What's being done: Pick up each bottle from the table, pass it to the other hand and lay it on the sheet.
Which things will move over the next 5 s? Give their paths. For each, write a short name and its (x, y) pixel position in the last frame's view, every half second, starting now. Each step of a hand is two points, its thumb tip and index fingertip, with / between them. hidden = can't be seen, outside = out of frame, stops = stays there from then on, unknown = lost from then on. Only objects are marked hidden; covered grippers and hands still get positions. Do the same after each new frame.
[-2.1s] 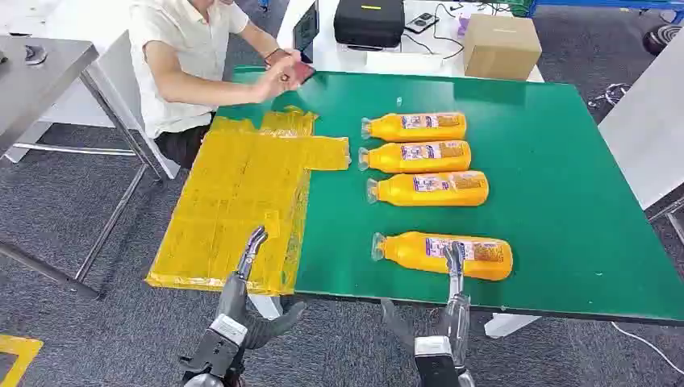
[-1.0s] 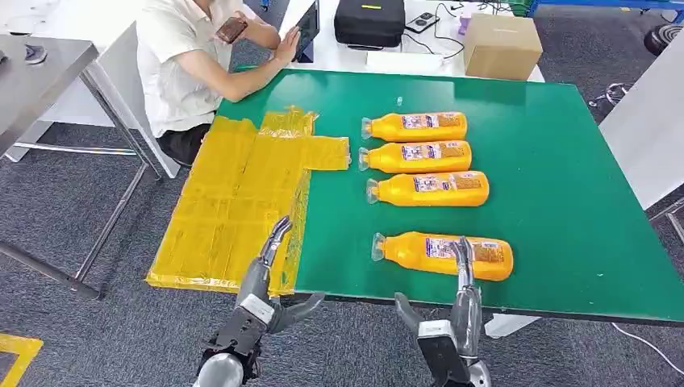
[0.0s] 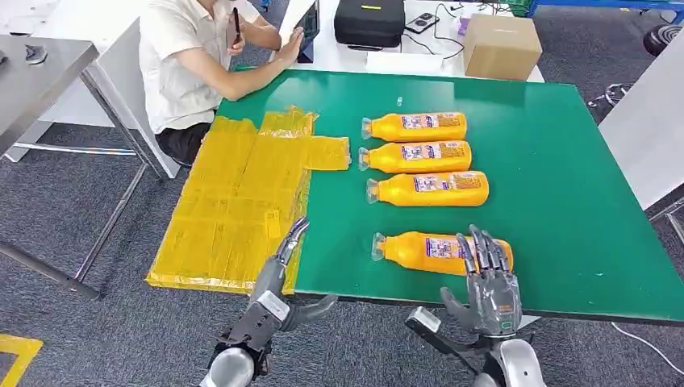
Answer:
orange detergent bottle: (445, 254) (445, 254) (445, 254) (444, 253) (439, 245) (440, 244) (443, 237) (445, 231) (415, 224) (363, 223) (318, 227)
dark red smartphone: (236, 27) (246, 21) (260, 10) hidden hidden (326, 5) stops
left robot hand: (337, 297)/(307, 219) (339, 299)/(310, 219) (341, 300)/(312, 220) (343, 301)/(316, 221) (350, 302)/(326, 220) (354, 303)/(332, 222) (354, 305)/(332, 222) (353, 304)/(330, 222) (349, 298)/(320, 219) (336, 281)/(309, 222) (328, 267)/(301, 216)
right robot hand: (444, 289)/(460, 234) (455, 287)/(471, 232) (464, 285)/(482, 230) (464, 282)/(484, 227) (451, 269)/(473, 212) (448, 269)/(463, 221) (464, 264)/(476, 223) (470, 262)/(478, 222) (440, 263)/(445, 223) (386, 266)/(396, 223) (343, 275)/(353, 227)
human hand on the left: (292, 37)/(301, 28) (298, 57)/(308, 53) (309, 82)/(320, 84) (308, 82)/(319, 85) (308, 86)/(319, 90) (310, 91)/(321, 96) (315, 99)/(327, 98) (315, 102)/(326, 98) (313, 102)/(324, 97) (314, 100)/(325, 97) (331, 118)/(341, 122)
human hand on the right: (239, 21)/(233, 45) (243, 19)/(234, 36) (247, 15)/(235, 21) outside outside (264, 91)/(277, 97) (284, 103)/(303, 101) (285, 108)/(304, 103) (281, 111)/(301, 105) (257, 62)/(263, 67) (245, 28)/(245, 34)

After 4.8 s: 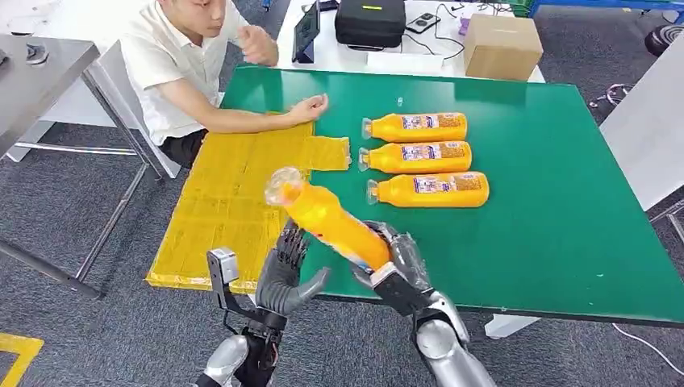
orange detergent bottle: (331, 222) (299, 235) (292, 233) (277, 232) (258, 233) (240, 233) (237, 234) (239, 235) (240, 232) stops
orange detergent bottle: (430, 189) (430, 189) (439, 223) (441, 234) (441, 237) stops
left robot hand: (328, 270)/(302, 224) (328, 262)/(299, 203) (324, 250)/(289, 204) (306, 249)/(279, 206) (285, 251)/(269, 207) (264, 253)/(260, 207) (259, 251)/(260, 205) (257, 248)/(263, 202) (268, 245)/(276, 197) (286, 242)/(296, 188) (315, 264)/(329, 202)
right robot hand: (354, 268)/(367, 222) (326, 284)/(334, 235) (328, 301)/(330, 237) (360, 297)/(369, 231) (397, 287)/(418, 223) (434, 277)/(467, 214) (438, 272)/(470, 211) (433, 269)/(463, 209) (431, 268)/(458, 209) (430, 269)/(455, 211) (411, 282)/(442, 217)
human hand on the left: (315, 98)/(326, 96) (354, 147)/(363, 161) (382, 202)/(383, 219) (365, 182)/(367, 195) (339, 142)/(343, 152) (312, 102)/(319, 108) (308, 97)/(316, 102) (310, 100)/(319, 106) (311, 100)/(319, 106) (310, 98)/(318, 104) (279, 135)/(287, 144)
human hand on the right: (243, 32)/(240, 44) (250, 22)/(253, 19) (267, 32)/(273, 25) (264, 28)/(270, 21) (255, 19)/(261, 12) (247, 9)/(253, 4) (245, 12)/(251, 6) (246, 18)/(250, 11) (244, 18)/(249, 11) (242, 15)/(248, 7) (235, 16)/(241, 9)

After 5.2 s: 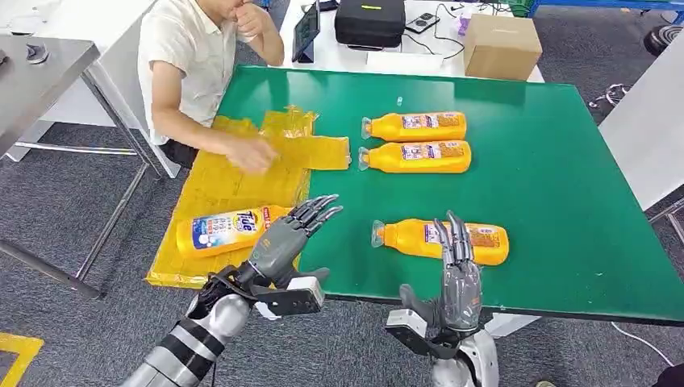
orange detergent bottle: (242, 228) (255, 171) (272, 112) stops
orange detergent bottle: (441, 241) (441, 241) (441, 241) (441, 239) (440, 233) (437, 226) (405, 219) (350, 225) (332, 236) (314, 248) (299, 244)
left robot hand: (327, 273)/(342, 207) (361, 295)/(343, 217) (375, 306)/(352, 226) (380, 307)/(358, 224) (382, 307)/(363, 223) (376, 303)/(357, 227) (350, 284)/(321, 237) (345, 275)/(317, 234) (342, 266)/(310, 226) (340, 257)/(302, 219) (324, 257)/(302, 218)
right robot hand: (404, 286)/(436, 220) (436, 281)/(464, 224) (459, 270)/(481, 217) (451, 263)/(467, 211) (448, 258)/(464, 210) (447, 255)/(461, 214) (410, 258)/(428, 218) (361, 269)/(379, 224) (340, 289)/(358, 237) (318, 309)/(338, 250) (362, 299)/(385, 236)
human hand on the left: (267, 150)/(275, 160) (260, 158)/(252, 175) (294, 117)/(290, 130) (317, 143)/(319, 153) (320, 145)/(324, 155) (323, 141)/(327, 150) stops
human hand on the right: (233, 16)/(238, 10) (224, 21)/(231, 15) (221, 27)/(230, 20) (243, 45)/(250, 43) (282, 84)/(289, 92) (313, 104)/(323, 113) (309, 101)/(320, 110) stops

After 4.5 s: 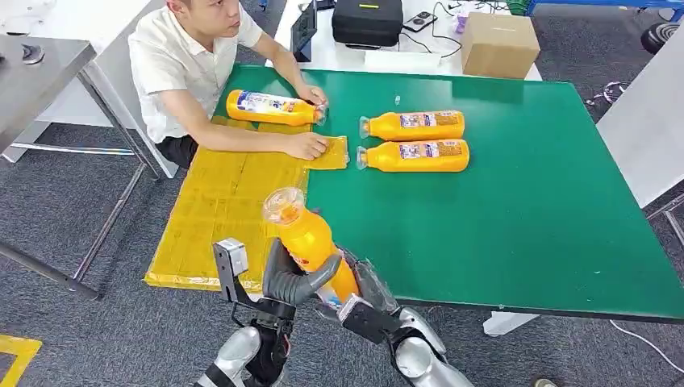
orange detergent bottle: (314, 248) (299, 244) (284, 239) (268, 235) (269, 233) (269, 231) (269, 231) (269, 231) (267, 229) (265, 187) (264, 145)
orange detergent bottle: (415, 157) (415, 157) (415, 157) (415, 157) (415, 157) (415, 157) (421, 176) (438, 225) (441, 232) stops
left robot hand: (340, 257)/(302, 219) (324, 257)/(302, 218) (308, 257)/(301, 217) (292, 257)/(300, 216) (296, 260)/(308, 208) (315, 258)/(322, 195) (344, 259)/(336, 187) (372, 267)/(344, 191) (382, 275)/(350, 196) stops
right robot hand: (318, 309)/(338, 250) (362, 299)/(385, 236) (405, 288)/(433, 222) (449, 278)/(481, 208) (443, 279)/(472, 209) (448, 272)/(471, 213) (450, 263)/(469, 213) (438, 262)/(457, 205) (439, 266)/(455, 212) (450, 262)/(468, 208) (463, 256)/(481, 205)
human hand on the left: (321, 137)/(325, 146) (321, 137)/(325, 146) (321, 137)/(325, 146) (322, 137)/(325, 146) (322, 138)/(326, 146) (343, 137)/(347, 152) (371, 155)/(373, 176) (390, 200)/(387, 222) (331, 210)/(323, 236) (310, 171)/(304, 197) (293, 118)/(291, 140)

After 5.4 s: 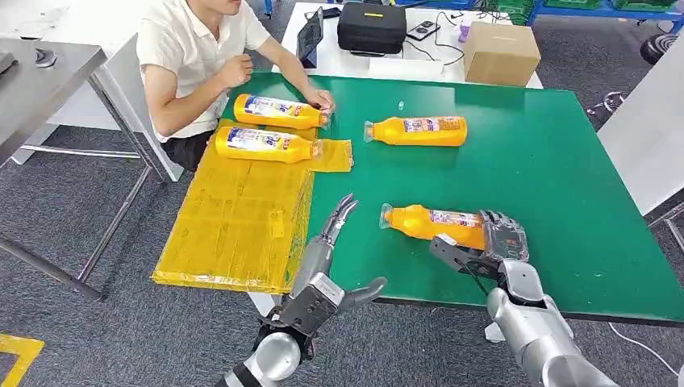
orange detergent bottle: (447, 227) (445, 228) (439, 228) (421, 220) (402, 212) (355, 229) (308, 246) (290, 243) (270, 218) (283, 226) (297, 238)
left robot hand: (385, 281)/(356, 200) (385, 279)/(353, 198) (378, 282)/(346, 207) (347, 293)/(319, 245) (337, 287)/(315, 249) (335, 276)/(311, 235) (333, 264)/(307, 220) (326, 255)/(294, 217) (298, 238)/(262, 193) (290, 252)/(286, 202) (293, 263)/(310, 215)
right robot hand: (466, 251)/(481, 212) (466, 255)/(480, 214) (460, 258)/(474, 217) (435, 260)/(454, 218) (408, 253)/(430, 212) (370, 269)/(384, 225) (332, 285)/(337, 238) (318, 304)/(327, 241) (349, 294)/(376, 230) (416, 266)/(446, 213) (442, 255)/(465, 207)
human hand on the left: (246, 62)/(251, 70) (258, 62)/(265, 70) stops

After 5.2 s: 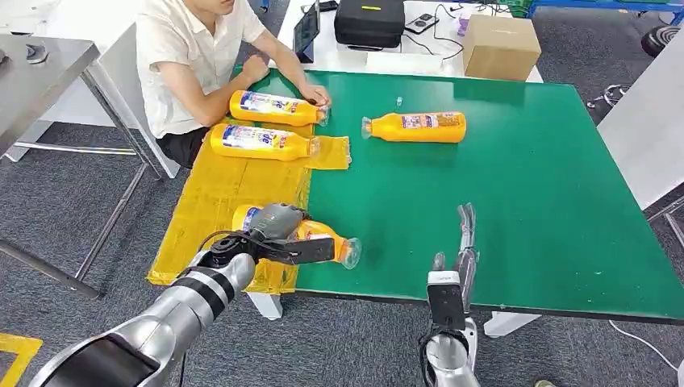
orange detergent bottle: (295, 236) (297, 242) (299, 247) (300, 250) (300, 250) (300, 250) (300, 250) (300, 250) (268, 183) (270, 169) (264, 168)
orange detergent bottle: (416, 127) (416, 127) (416, 127) (421, 144) (433, 186) (446, 229) (454, 234) (451, 233) (450, 230) (455, 226) (431, 208)
left robot hand: (291, 261)/(308, 213) (306, 268)/(323, 213) (320, 275)/(337, 213) (342, 284)/(353, 212) (374, 296)/(369, 211) (406, 309)/(385, 211) (407, 315)/(386, 212) (411, 320)/(398, 213) (418, 317)/(401, 214) (419, 321)/(405, 215) (386, 277)/(341, 187)
right robot hand: (439, 254)/(461, 207) (437, 255)/(458, 209) (434, 255)/(455, 211) (441, 256)/(462, 211) (462, 259)/(485, 208) (483, 261)/(508, 205) (503, 272)/(508, 216) (483, 265)/(487, 211) (466, 259)/(478, 202) (470, 251)/(482, 213) (438, 250)/(453, 212)
human hand on the left: (261, 60)/(268, 67) (255, 53)/(262, 61) (249, 47)/(256, 55) (272, 70)/(278, 79) (338, 138)/(343, 149) (404, 205)/(407, 219) (414, 208)/(413, 224) (317, 232)/(300, 263) (282, 166)/(271, 192) (284, 151)/(274, 176) (276, 151)/(267, 173)

